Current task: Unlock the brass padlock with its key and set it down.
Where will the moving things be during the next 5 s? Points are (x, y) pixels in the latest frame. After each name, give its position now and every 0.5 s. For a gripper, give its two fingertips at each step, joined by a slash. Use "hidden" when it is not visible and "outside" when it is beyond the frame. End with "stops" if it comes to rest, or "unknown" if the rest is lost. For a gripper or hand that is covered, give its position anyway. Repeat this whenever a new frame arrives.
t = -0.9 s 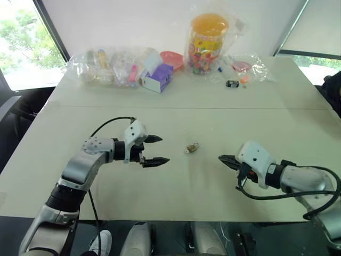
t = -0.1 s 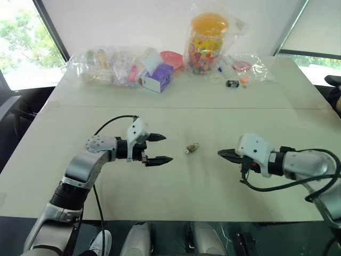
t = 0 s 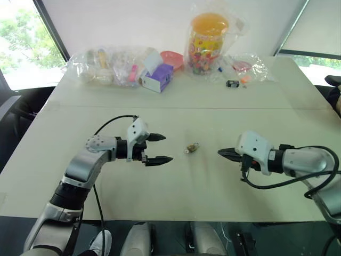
brass padlock: (192, 148) (192, 148) (191, 147) (190, 146) (189, 141) (189, 118) (186, 124) (185, 127) (186, 127) (189, 126) (186, 132)
small silver key: (186, 151) (186, 151) (185, 151) (184, 150) (182, 142) (181, 120) (178, 126) (177, 128) (177, 129) (181, 126) (178, 132)
left gripper: (167, 138)/(174, 158) (164, 139)/(171, 159) (163, 139)/(169, 160) (161, 137)/(169, 157) (162, 137)/(170, 157) (169, 129)/(177, 147) (175, 123)/(181, 139) (178, 125)/(179, 130) (177, 127)/(179, 130) (182, 125)/(183, 127) (179, 130)/(181, 133)
right gripper: (218, 151)/(217, 153) (205, 141)/(206, 155) (193, 135)/(196, 156) (189, 134)/(192, 153) (186, 135)/(187, 144) (187, 114)/(186, 122) (184, 119)/(184, 129) (183, 122)/(182, 131) (183, 122)/(183, 131) (185, 121)/(186, 131) (182, 126)/(183, 135)

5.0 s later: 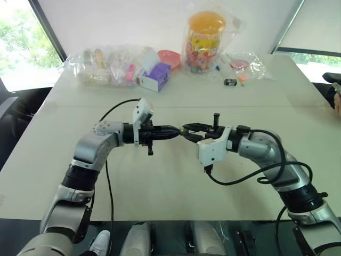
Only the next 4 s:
brass padlock: (186, 132) (185, 132) (184, 133) (184, 133) (182, 134) (183, 136) (187, 140) (191, 145) (191, 143)
small silver key: (178, 132) (177, 133) (175, 133) hidden hidden hidden hidden hidden (182, 145)
left gripper: (179, 130)/(181, 133) (180, 128)/(185, 135) (181, 126)/(188, 136) (183, 130)/(188, 135) (182, 132)/(185, 137) (181, 134)/(184, 139) (186, 138)/(188, 142) (190, 141)/(192, 145) (185, 138)/(193, 149)
right gripper: (182, 126)/(183, 135) (182, 126)/(184, 137) (181, 126)/(184, 138) (182, 127)/(184, 137) (187, 128)/(187, 133) (190, 129)/(190, 131) (200, 135)/(199, 137) (209, 140)/(208, 142) (213, 146)/(212, 148)

